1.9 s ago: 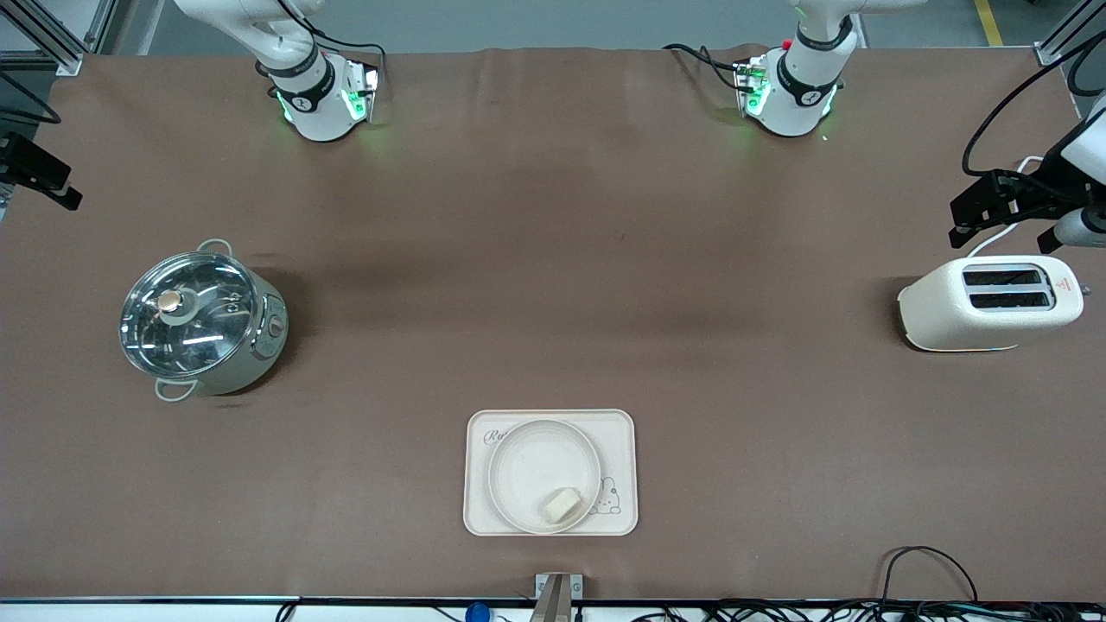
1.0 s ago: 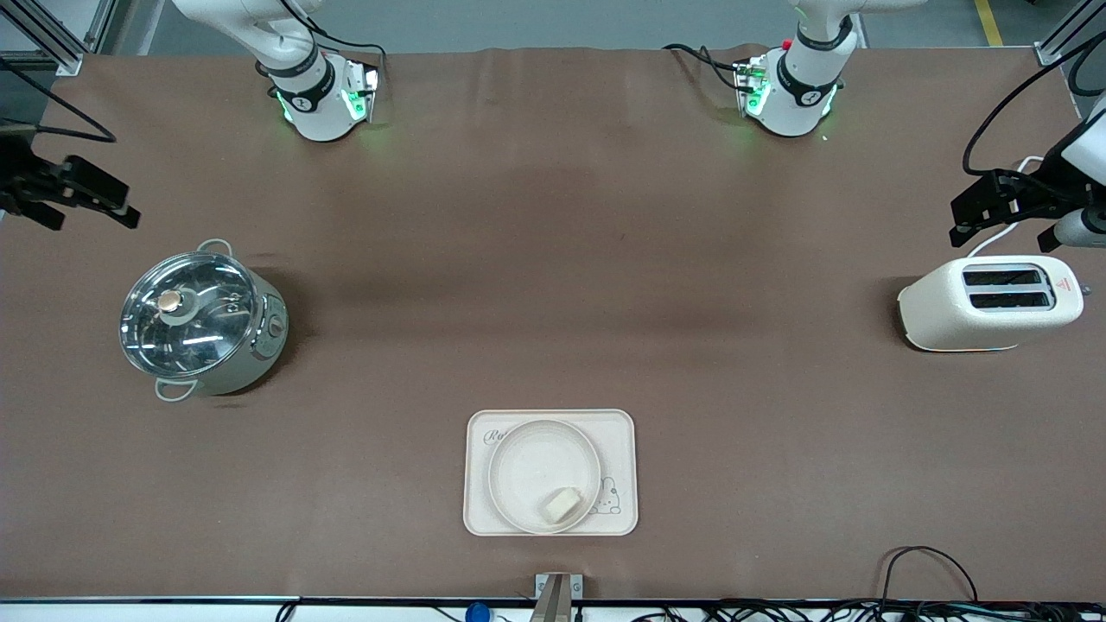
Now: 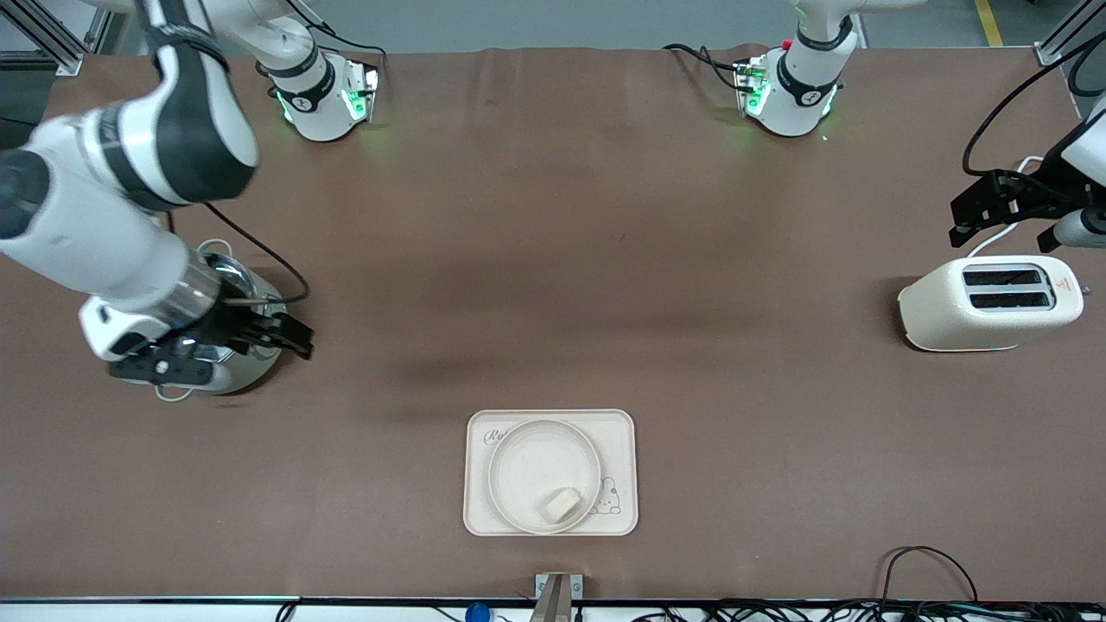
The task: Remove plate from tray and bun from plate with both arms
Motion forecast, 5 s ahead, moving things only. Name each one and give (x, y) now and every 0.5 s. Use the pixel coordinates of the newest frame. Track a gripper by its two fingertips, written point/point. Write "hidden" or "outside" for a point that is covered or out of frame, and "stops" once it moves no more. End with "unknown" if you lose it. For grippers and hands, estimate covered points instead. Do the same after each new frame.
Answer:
round cream plate: (544, 475) (544, 475) (544, 475) (544, 475) (544, 475) (544, 475) (544, 475) (554, 463) (569, 446) (581, 427) (566, 381)
small white bun: (563, 505) (563, 505) (563, 505) (563, 505) (563, 505) (563, 505) (562, 505) (572, 492) (587, 474) (600, 454) (583, 406)
robot's right gripper: (250, 350)/(307, 354) (379, 387)/(430, 398) (434, 438)/(477, 452) (455, 470)/(497, 482) (467, 468)/(497, 475) (472, 470)/(494, 474) (477, 475)/(496, 478) (488, 479)/(490, 479) (501, 479)/(503, 480) (529, 428)/(531, 428) (510, 363)/(512, 362)

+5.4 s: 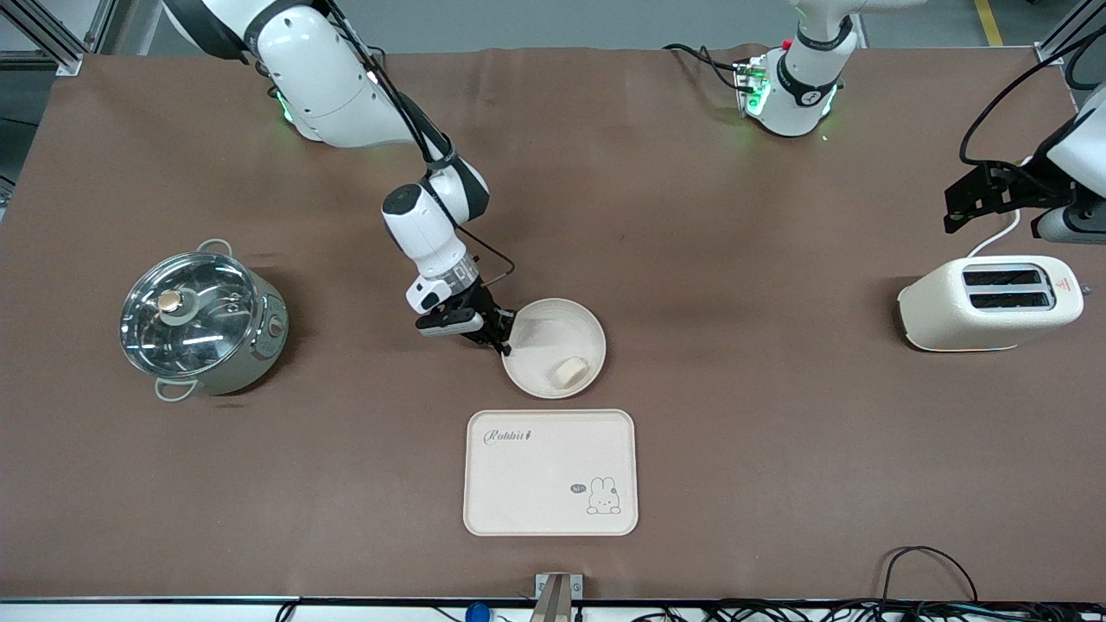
small white bun: (570, 371) (570, 371) (570, 371) (570, 371) (570, 371) (570, 371) (570, 371) (570, 371) hidden (773, 408) (777, 401)
robot's left gripper: (949, 226)/(1030, 231) (838, 227)/(911, 237) (647, 318)/(706, 323) (557, 352)/(607, 355) (542, 364)/(589, 370) (545, 362)/(589, 368) (555, 366)/(580, 369) (567, 365)/(572, 366) (683, 377)/(688, 377) (779, 399)/(783, 399) (766, 392)/(795, 399)
robot's right gripper: (505, 354)/(507, 354) (497, 351)/(528, 348) (483, 359)/(527, 360) (371, 343)/(419, 350) (246, 309)/(297, 320) (147, 285)/(199, 301) (34, 233)/(103, 246) (21, 219)/(93, 227) (22, 216)/(98, 219) stops

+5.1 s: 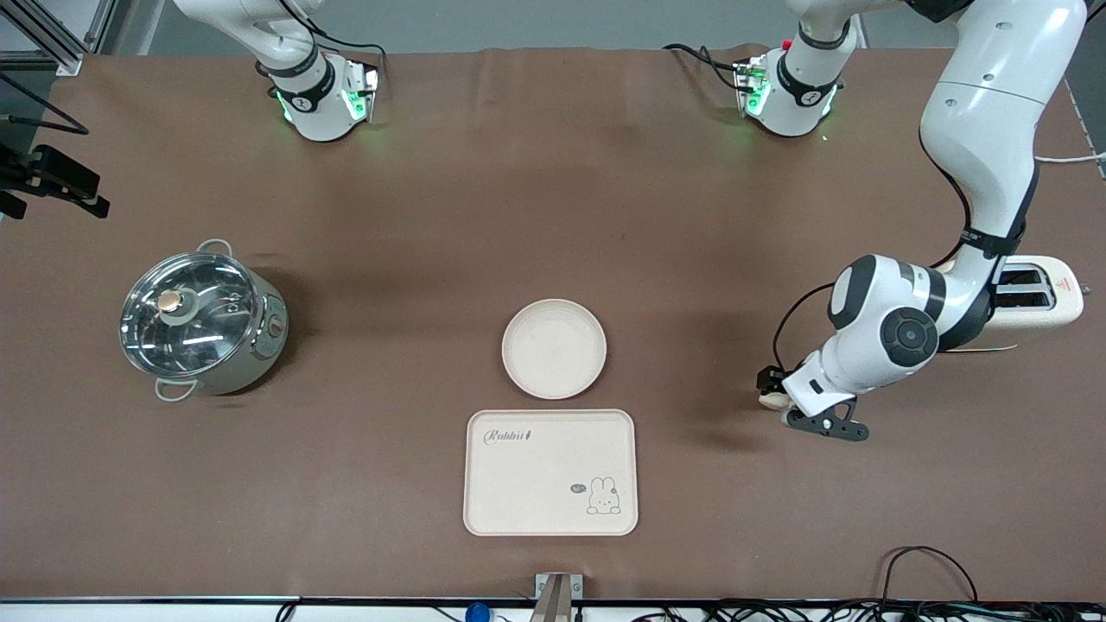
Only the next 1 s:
robot's left gripper: (766, 393)/(804, 401) (809, 385)/(867, 396) (874, 312)/(946, 321)
robot's right gripper: (26, 212)/(104, 211) (39, 212)/(116, 209) (48, 206)/(125, 202)

